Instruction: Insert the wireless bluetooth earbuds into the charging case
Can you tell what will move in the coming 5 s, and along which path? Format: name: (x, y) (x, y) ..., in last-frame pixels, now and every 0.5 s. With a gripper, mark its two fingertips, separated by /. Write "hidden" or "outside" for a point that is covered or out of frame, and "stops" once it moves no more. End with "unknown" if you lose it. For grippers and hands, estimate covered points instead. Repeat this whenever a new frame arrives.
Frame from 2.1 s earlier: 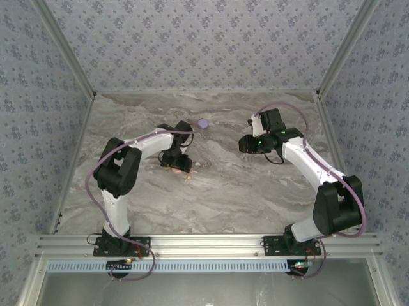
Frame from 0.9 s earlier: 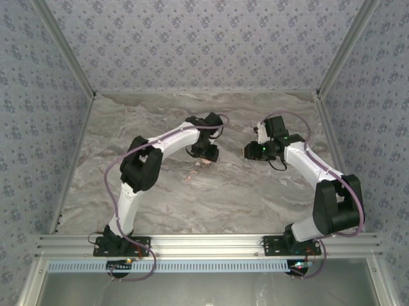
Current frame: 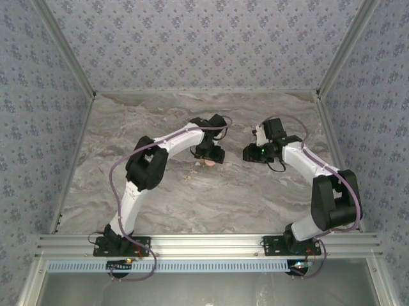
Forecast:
robot's left gripper: (204, 159)/(218, 162) (194, 147)/(201, 147) (198, 153)/(202, 153) (199, 157)/(202, 157) (200, 158)/(203, 158) (199, 160)/(203, 160) (195, 163)/(200, 163) (191, 156)/(198, 155) (197, 155)/(204, 153) (197, 160)/(205, 158) (200, 160)/(207, 158)
robot's right gripper: (244, 157)/(251, 158) (229, 165)/(235, 165) (219, 167)/(222, 167) (218, 161)/(220, 161) (217, 160)/(219, 160) (217, 158)/(219, 159) (219, 157)/(222, 157) (222, 152)/(227, 153) (216, 155)/(220, 156) (213, 157)/(217, 159) (213, 159)/(216, 160)

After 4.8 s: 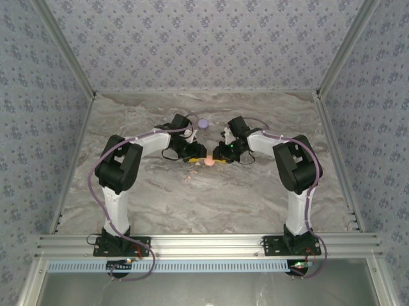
round pink charging case: (210, 161) (210, 161) (210, 161) (210, 160) (210, 156) (209, 149) (208, 141) (207, 135) stops
robot's left gripper: (199, 160)/(206, 158) (202, 162)/(208, 159) (205, 162)/(210, 160) (206, 162)/(210, 159) (207, 161)/(210, 159) (207, 160)/(209, 158) (204, 150)/(206, 149) (203, 133)/(205, 133) (203, 134)/(205, 134) stops
robot's right gripper: (213, 159)/(217, 160) (213, 159)/(216, 160) (213, 159)/(216, 160) (214, 159)/(216, 159) (214, 158)/(217, 159) (216, 159)/(220, 161) (221, 148)/(226, 150) (219, 136)/(224, 137) (213, 132)/(218, 132) (211, 132)/(215, 132) (210, 132)/(212, 132)

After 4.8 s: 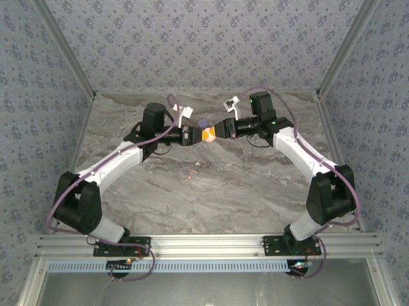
robot's left gripper: (205, 135)/(207, 136) (205, 135)/(208, 136) (207, 134)/(209, 135) (208, 136)/(210, 136) (208, 136)/(210, 136) (208, 136)/(211, 136) (209, 137)/(210, 137) (207, 135)/(209, 137) (208, 139)/(209, 142) (209, 140)/(210, 144) (210, 143)/(211, 147)
robot's right gripper: (210, 132)/(212, 132) (210, 131)/(212, 131) (210, 130)/(211, 130) (210, 128)/(211, 128) (210, 129)/(212, 128) (210, 130)/(212, 130) (210, 131)/(212, 131) (214, 133)/(220, 131) (212, 142)/(219, 138) (213, 142)/(220, 138) (216, 137)/(224, 134)

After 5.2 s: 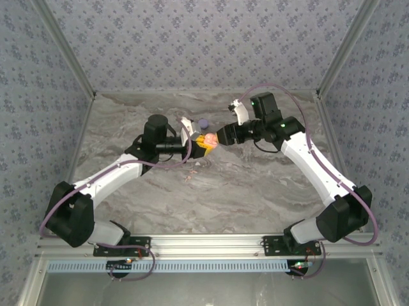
round pink charging case: (210, 141) (197, 139) (185, 139) (182, 139) stops
robot's left gripper: (210, 144)/(211, 147) (197, 141)/(199, 144) (185, 142)/(187, 145) (180, 143)/(183, 146) stops
robot's right gripper: (217, 136)/(226, 133) (223, 135)/(234, 133) (207, 157)/(213, 155) (194, 167)/(198, 165) (195, 173)/(199, 170) (194, 173)/(198, 170) (194, 173)/(197, 170) (202, 169)/(204, 168) (221, 166)/(224, 165) (217, 165)/(223, 163) (223, 157)/(226, 156)

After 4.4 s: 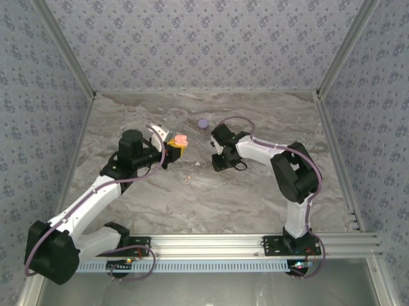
round pink charging case: (181, 141) (181, 140) (181, 140) (181, 140) (181, 140) (181, 140) (181, 140) (181, 140) (182, 140) (188, 139) (192, 143)
robot's left gripper: (181, 145)/(183, 147) (181, 143)/(184, 146) (181, 143)/(184, 146) (181, 143)/(184, 146) (181, 143)/(184, 145) (181, 143)/(184, 145) (181, 143)/(184, 145) (181, 143)/(184, 145) (182, 143)/(184, 145) (188, 142)/(190, 144) (193, 146)/(195, 148)
robot's right gripper: (218, 167)/(224, 165) (224, 156)/(227, 155) (224, 165)/(227, 165) (222, 166)/(225, 165) (222, 164)/(226, 164) (216, 159)/(221, 158) (215, 162)/(221, 161) (216, 164)/(221, 162) (217, 163)/(221, 162) (219, 158)/(222, 158) (222, 148)/(225, 148)

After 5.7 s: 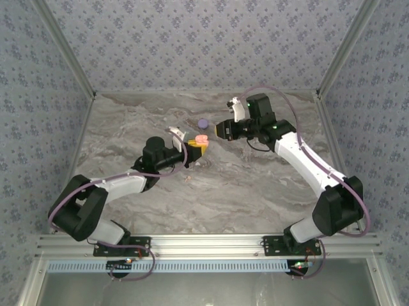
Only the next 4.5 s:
round pink charging case: (201, 141) (206, 140) (208, 138) (208, 138) (208, 138) (207, 137) (207, 138) (207, 140) (205, 146) (204, 149)
robot's left gripper: (202, 144)/(204, 146) (207, 143)/(209, 145) (210, 140)/(212, 142) (210, 140)/(212, 142) (211, 140)/(212, 142) (210, 139)/(212, 141) (210, 138)/(212, 140) (210, 142)/(212, 144) (208, 149)/(210, 151) (208, 150)/(210, 152)
robot's right gripper: (215, 130)/(218, 130) (208, 130)/(210, 129) (206, 131)/(209, 130) (206, 131)/(209, 130) (206, 132)/(209, 131) (206, 132)/(209, 131) (206, 134)/(210, 132) (208, 136)/(212, 134) (208, 144)/(213, 141) (205, 148)/(209, 145)

